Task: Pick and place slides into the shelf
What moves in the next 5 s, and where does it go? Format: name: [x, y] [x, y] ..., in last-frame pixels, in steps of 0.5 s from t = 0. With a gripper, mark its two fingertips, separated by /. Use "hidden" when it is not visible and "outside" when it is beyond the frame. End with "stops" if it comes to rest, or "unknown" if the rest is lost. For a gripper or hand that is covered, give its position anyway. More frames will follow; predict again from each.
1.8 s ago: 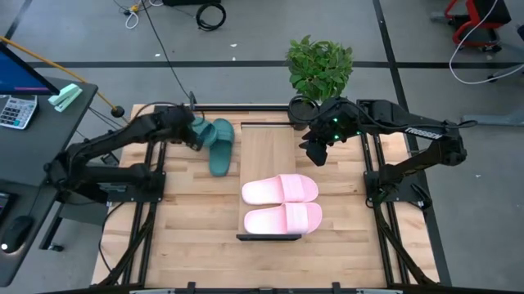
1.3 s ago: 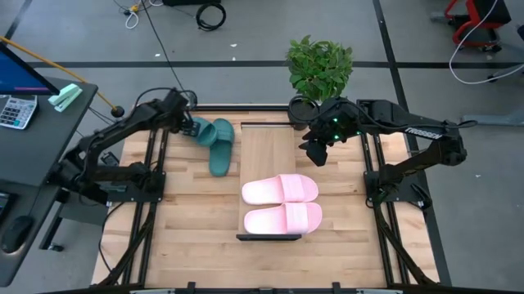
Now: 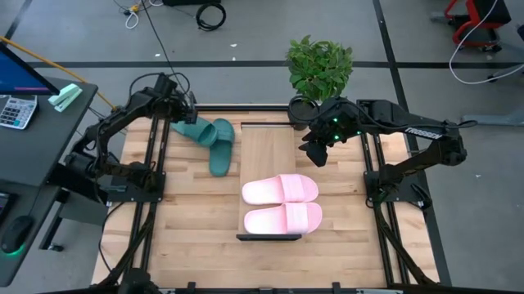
teal slide sandal: [194, 131] [195, 130] [195, 130] [195, 124] [195, 95] [194, 84] [213, 100] [243, 117] [265, 127] [270, 131] [274, 134]
robot's left gripper: [185, 119]/[195, 120] [190, 124]/[199, 124] [193, 123]/[194, 124] [192, 120]/[193, 120] [188, 87]/[188, 87] [187, 77]/[188, 77] [207, 90]/[207, 90] [238, 111]/[238, 111] [263, 123]/[263, 123] [269, 126]/[269, 126] [271, 130]/[271, 130]
robot's right gripper: [300, 148]/[303, 140] [300, 148]/[303, 141] [300, 148]/[303, 140] [300, 148]/[303, 140] [300, 144]/[304, 136] [301, 137]/[306, 128] [302, 132]/[307, 124] [321, 135]/[326, 127] [338, 131]/[343, 122] stops

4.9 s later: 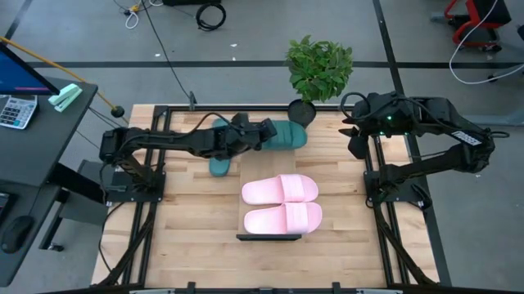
robot's left gripper: [270, 128]/[271, 128] [272, 132]/[272, 132] [274, 132]/[275, 132] [275, 131]/[275, 130] [275, 130]/[275, 130] [278, 132]/[278, 132] [278, 130]/[279, 129] [279, 128]/[282, 126] [280, 126]/[284, 123] [276, 106]/[280, 105] [260, 88]/[263, 88]
robot's right gripper: [339, 131]/[343, 123] [339, 131]/[343, 122] [339, 131]/[343, 123] [339, 131]/[343, 123] [339, 131]/[343, 122] [339, 131]/[343, 123] [339, 131]/[343, 123] [339, 131]/[343, 123] [339, 134]/[342, 126] [328, 159]/[330, 152] [314, 167]/[316, 160]

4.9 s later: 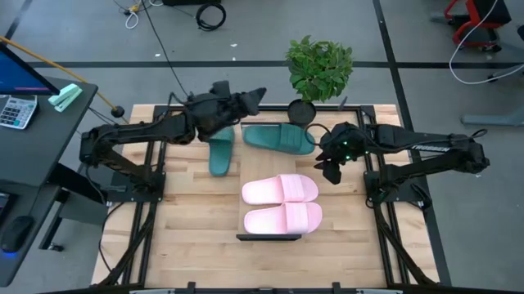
robot's left gripper: [262, 90]/[265, 89] [259, 90]/[261, 89] [261, 94]/[264, 94] [263, 97]/[265, 97] [252, 119]/[255, 119] [216, 137]/[220, 138] [211, 158]/[213, 157] [210, 157]/[211, 155] [209, 143]/[211, 138] [216, 144]/[218, 136] [213, 139]/[215, 133]
robot's right gripper: [315, 167]/[316, 160] [310, 165]/[312, 158] [304, 165]/[306, 158] [304, 161]/[307, 154] [317, 165]/[320, 158] [330, 163]/[332, 156] [331, 162]/[334, 156] [332, 159]/[335, 153] stops

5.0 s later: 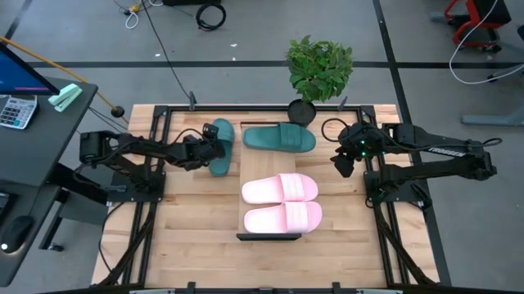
teal slide sandal: [221, 147] [219, 145] [219, 144] [219, 139] [215, 127] [214, 112] [228, 109] [255, 131] [271, 142] [283, 150] [282, 148]
robot's left gripper: [213, 139]/[215, 133] [211, 136]/[213, 132] [214, 133]/[214, 132] [220, 129]/[220, 129] [214, 118]/[214, 118] [208, 104]/[208, 104] [221, 102]/[221, 102] [247, 123]/[247, 123] [265, 132]/[265, 132] [279, 141]/[279, 141] [279, 141]/[279, 141]
robot's right gripper: [331, 159]/[336, 152] [331, 159]/[336, 152] [329, 158]/[334, 151] [329, 158]/[334, 151] [329, 158]/[334, 151] [329, 158]/[334, 151] [330, 157]/[335, 149] [336, 151]/[341, 144] [333, 146]/[338, 142] [337, 143]/[341, 141] [337, 141]/[342, 139]

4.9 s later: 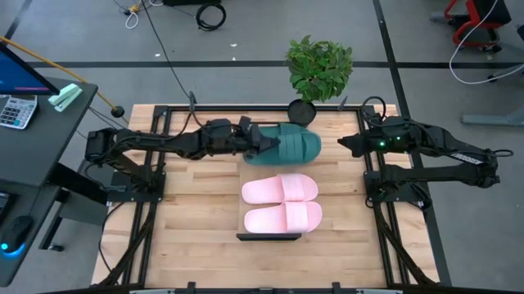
teal slide sandal: [282, 148] [282, 148] [284, 154] [285, 156] stops
robot's left gripper: [279, 142]/[279, 142] [279, 141]/[279, 141] [282, 145]/[282, 145] [284, 150]/[284, 150] [283, 154]/[283, 154] [282, 155]/[282, 155] [281, 156]/[281, 156] [281, 158]/[281, 158] [280, 153]/[280, 153] stops
robot's right gripper: [337, 141]/[342, 139] [335, 137]/[340, 137] [335, 137]/[340, 137] [335, 137]/[340, 137] [335, 137]/[339, 137] [334, 139]/[339, 137] [329, 147]/[334, 146] [321, 148]/[327, 146] [321, 149]/[327, 147] [321, 152]/[326, 150] [312, 153]/[318, 151]

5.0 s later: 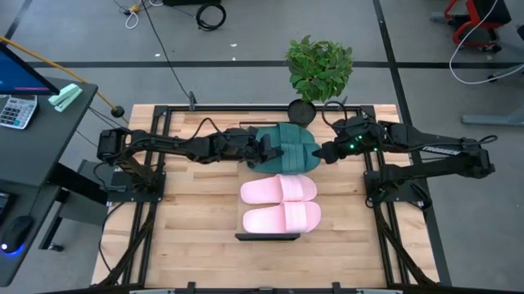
robot's left gripper: [280, 154]/[280, 154] [279, 154]/[282, 152] [281, 153]/[286, 149] [277, 152]/[283, 147] [249, 150]/[257, 147] [226, 131]/[234, 129] [216, 129]/[224, 127] [212, 125]/[219, 122] [217, 113]/[223, 111] stops
robot's right gripper: [312, 153]/[318, 151] [312, 153]/[318, 151] [312, 153]/[318, 151] [312, 154]/[318, 151] [313, 154]/[319, 152] [314, 155]/[317, 154] [317, 156]/[319, 155] [316, 162]/[317, 161] [316, 163]/[318, 162] [317, 163]/[319, 162] [313, 169]/[314, 168]

